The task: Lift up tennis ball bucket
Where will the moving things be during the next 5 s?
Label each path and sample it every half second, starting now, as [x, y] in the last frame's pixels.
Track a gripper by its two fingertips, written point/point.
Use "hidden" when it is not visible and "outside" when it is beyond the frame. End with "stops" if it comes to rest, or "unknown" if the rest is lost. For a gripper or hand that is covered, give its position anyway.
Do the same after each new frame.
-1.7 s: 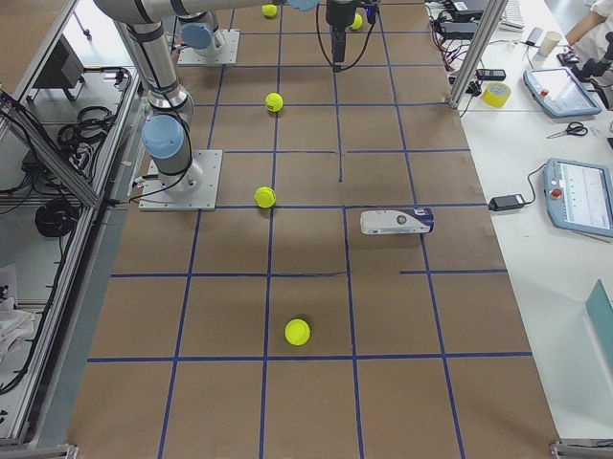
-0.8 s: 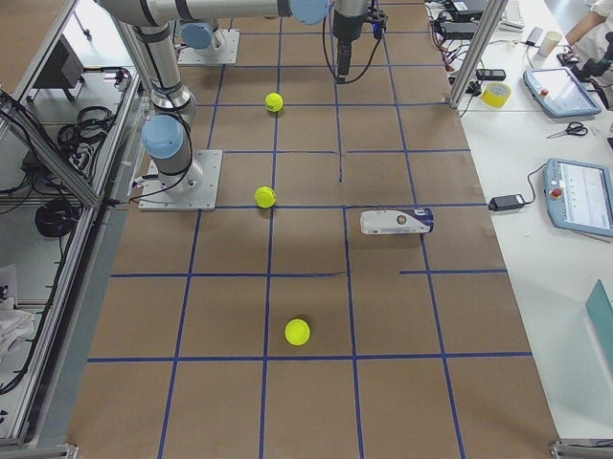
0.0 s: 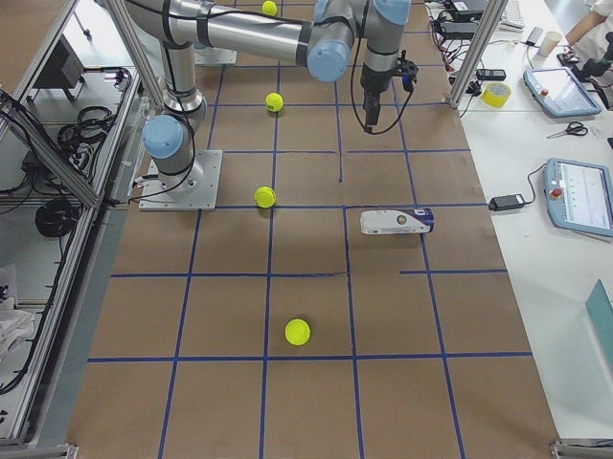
white and blue tennis ball can: [397, 222] [397, 222] [397, 222] [397, 222] [397, 222] [398, 210] [400, 188] [402, 167] [398, 141] [386, 110] [374, 79]
robot's right gripper: [366, 109]/[367, 130] [388, 169]/[390, 192] [397, 199]/[400, 222] [396, 210]/[399, 233] [394, 212]/[397, 235] [394, 215]/[396, 233] [397, 210]/[400, 226] [400, 173]/[406, 188] [394, 129]/[404, 142] [379, 94]/[393, 102] [366, 77]/[384, 80]

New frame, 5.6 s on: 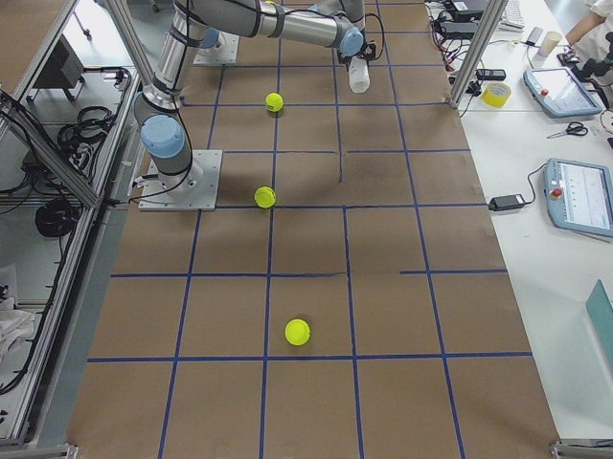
white and blue tennis ball can: [356, 68] [349, 64] [346, 66] [345, 71] stops
robot's left gripper: outside outside outside outside outside outside outside outside [336, 12]/[339, 12] [340, 32]/[344, 30] [341, 45]/[347, 41]
robot's right gripper: [348, 70]/[366, 67] [339, 66]/[356, 60] [336, 70]/[353, 64] [334, 74]/[353, 69] [335, 72]/[355, 66] [348, 69]/[370, 66] [355, 61]/[379, 61] [355, 60]/[380, 67] [348, 58]/[368, 73] [341, 53]/[353, 71] [334, 51]/[339, 69]

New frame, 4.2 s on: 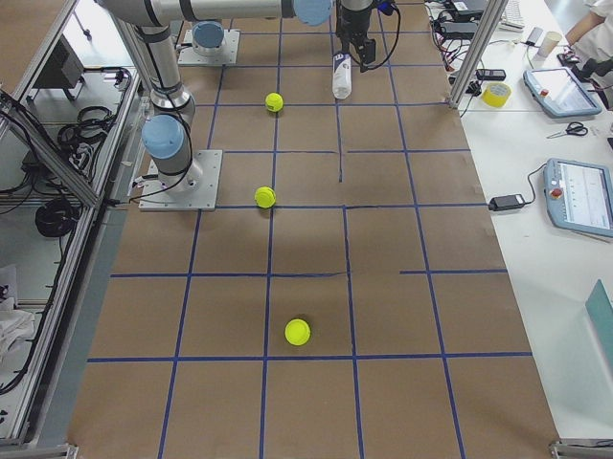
white and blue tennis ball can: [342, 75] [342, 75] [342, 75] [342, 75] [342, 75] [343, 73] [349, 67] [353, 61] [356, 52] [359, 47] [362, 49]
robot's left gripper: [338, 19]/[341, 19] [340, 37]/[345, 34] [343, 48]/[348, 44] [343, 55]/[348, 51] [342, 59]/[347, 56] [345, 60]/[346, 59] [353, 52]/[353, 52] [360, 46]/[360, 46] [363, 37]/[363, 37] [368, 31]/[368, 31] [375, 33]/[375, 33]
robot's right gripper: [346, 55]/[363, 71] [338, 53]/[347, 70] [333, 51]/[337, 69] [331, 55]/[335, 73] stops

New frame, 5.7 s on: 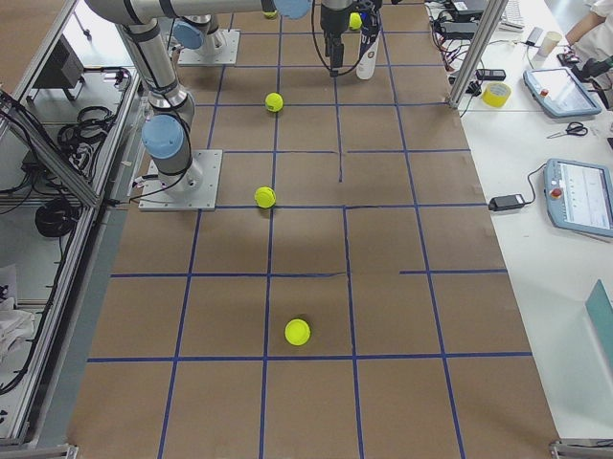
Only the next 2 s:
robot's left gripper: [372, 39]/[372, 41] [370, 31]/[372, 40] [363, 12]/[366, 25] outside outside

